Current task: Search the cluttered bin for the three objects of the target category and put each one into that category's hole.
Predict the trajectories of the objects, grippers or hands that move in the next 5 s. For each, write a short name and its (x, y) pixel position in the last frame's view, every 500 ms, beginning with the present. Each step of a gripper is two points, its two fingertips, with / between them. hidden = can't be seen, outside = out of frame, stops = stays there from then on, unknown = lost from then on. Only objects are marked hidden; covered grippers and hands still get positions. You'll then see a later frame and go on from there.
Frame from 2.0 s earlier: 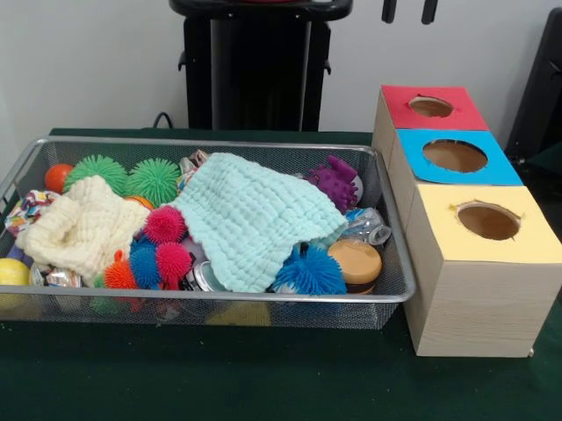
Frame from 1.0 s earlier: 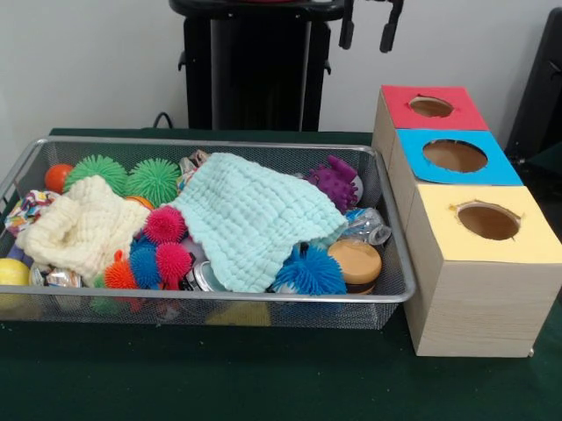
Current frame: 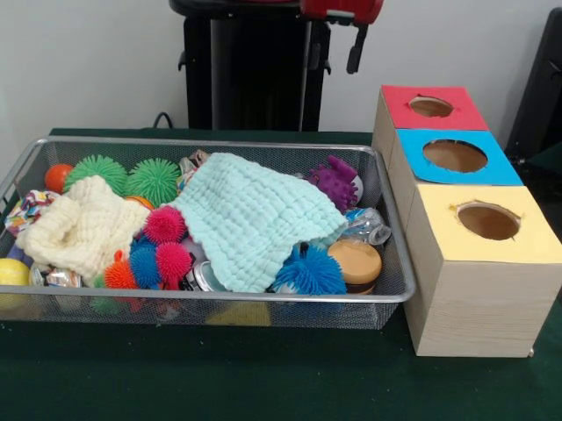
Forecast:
gripper: (342, 70)/(313, 67) (350, 73)/(321, 70) (342, 92)/(313, 89) (327, 114)/(299, 110) (298, 134)/(270, 128) (274, 150)/(247, 144) (263, 168)/(236, 163) (270, 189)/(243, 185) (273, 191)/(246, 187) (282, 186)/(254, 182) (284, 181)/(255, 176)

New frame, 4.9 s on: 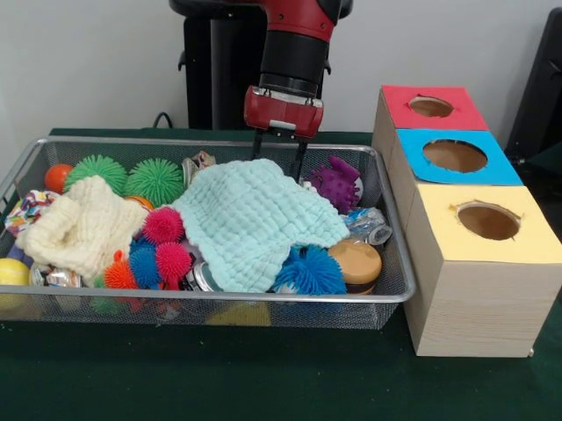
mint green cloth: (255, 221) (255, 220) (255, 221) (255, 220) (254, 217) (258, 211) (265, 203) (278, 182) (311, 137) (305, 125) (305, 119)
multicolored patterned cloth: hidden hidden hidden hidden (217, 164) (222, 154) (231, 138) (248, 104) (275, 64) (266, 58) (268, 51)
gripper: (284, 182)/(256, 177) (280, 181)/(252, 175) (258, 180)/(251, 179) (253, 179)/(253, 179) (257, 170)/(257, 170) (270, 148)/(270, 148) (281, 134)/(281, 134) (296, 94)/(296, 94) (317, 44)/(317, 44) (307, 32)/(307, 32) (304, 32)/(304, 32)

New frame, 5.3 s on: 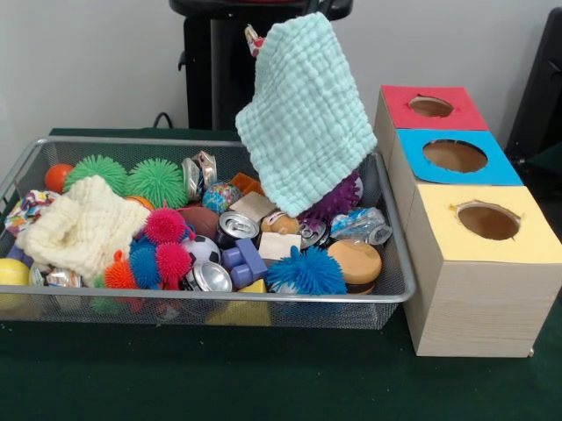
mint green cloth: (305, 115) (267, 103) (206, 124) (214, 135) (221, 148) (223, 156) (225, 168) (230, 188) (234, 198) stops
multicolored patterned cloth: (270, 46) (220, 46) (177, 67) (187, 89) (187, 114) (184, 132) (179, 154) (176, 185) (175, 200) stops
gripper: (308, 20)/(308, 20) (249, 12)/(249, 12) (205, 32)/(205, 32) (217, 51)/(217, 51) (222, 74)/(222, 74) (219, 88)/(219, 88) (217, 109)/(217, 109) (231, 135)/(201, 127) (233, 135)/(200, 126) (260, 125)/(226, 115) (296, 124)/(262, 115)

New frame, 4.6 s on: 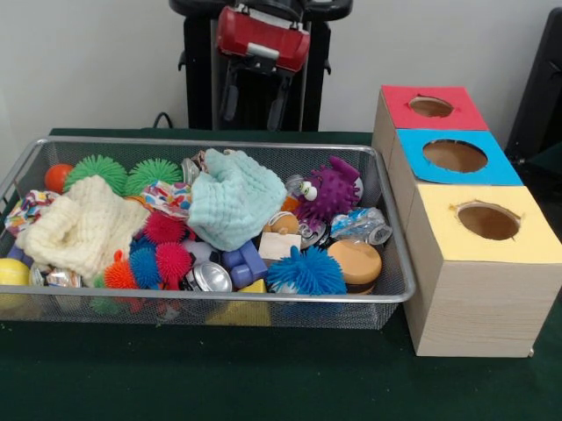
mint green cloth: (234, 198) (234, 198) (234, 198) (234, 198) (234, 198) (235, 199) (235, 203) (236, 204) (244, 205) (261, 202) (269, 200)
multicolored patterned cloth: (175, 200) (175, 200) (175, 200) (175, 200) (175, 200) (176, 199) (179, 198) (181, 197) (186, 197) (211, 185) (224, 179)
purple spiky toy with eyes: (328, 192) (328, 192) (328, 192) (328, 192) (328, 192) (328, 192) (328, 193) (328, 193) (330, 192) (344, 191) (351, 190)
gripper: (263, 124)/(229, 115) (299, 125)/(266, 116) (299, 140)/(266, 132) (297, 163)/(266, 156) (294, 182)/(264, 175) (285, 195)/(256, 189) (288, 211)/(259, 208) (289, 217)/(259, 215) (301, 217)/(271, 215) (339, 213)/(310, 211) (353, 213)/(324, 212)

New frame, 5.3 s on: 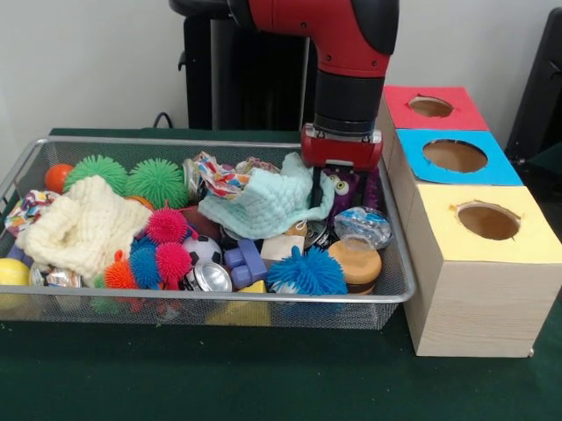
mint green cloth: (269, 200) (265, 200) (244, 189) (201, 169) (193, 168) (199, 167) (207, 161) stops
multicolored patterned cloth: (224, 179) (212, 184) (188, 200) (161, 191) (158, 191) (164, 191) stops
purple spiky toy with eyes: (350, 190) (342, 189) (335, 193) stops
green spiky ball: (155, 182) (155, 182) (154, 182) (134, 182) stops
gripper: (346, 213)/(317, 211) (326, 207)/(297, 203) (265, 181)/(237, 174) (228, 175)/(203, 167) (221, 177)/(196, 168) (229, 153)/(203, 145) (251, 122)/(226, 115) (267, 107)/(243, 101) (268, 107)/(243, 100) (282, 112)/(257, 107) (292, 124)/(268, 119)

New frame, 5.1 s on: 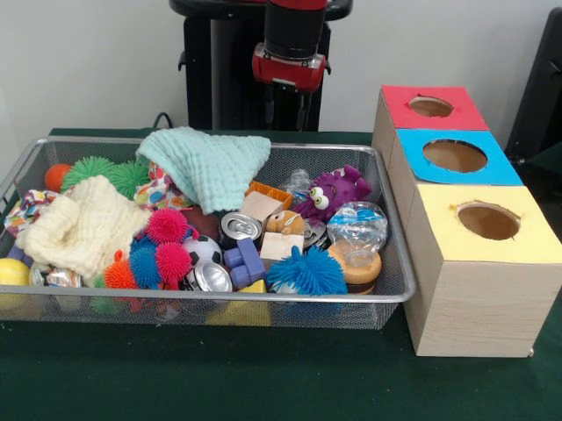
gripper: (293, 125)/(268, 120) (301, 137)/(275, 132) (301, 143)/(276, 137) (302, 143)/(276, 137) (302, 143)/(276, 137) (302, 144)/(276, 138) (302, 154)/(276, 148) (305, 167)/(278, 160) (306, 176)/(278, 169) (296, 186)/(268, 179) (278, 201)/(250, 193)

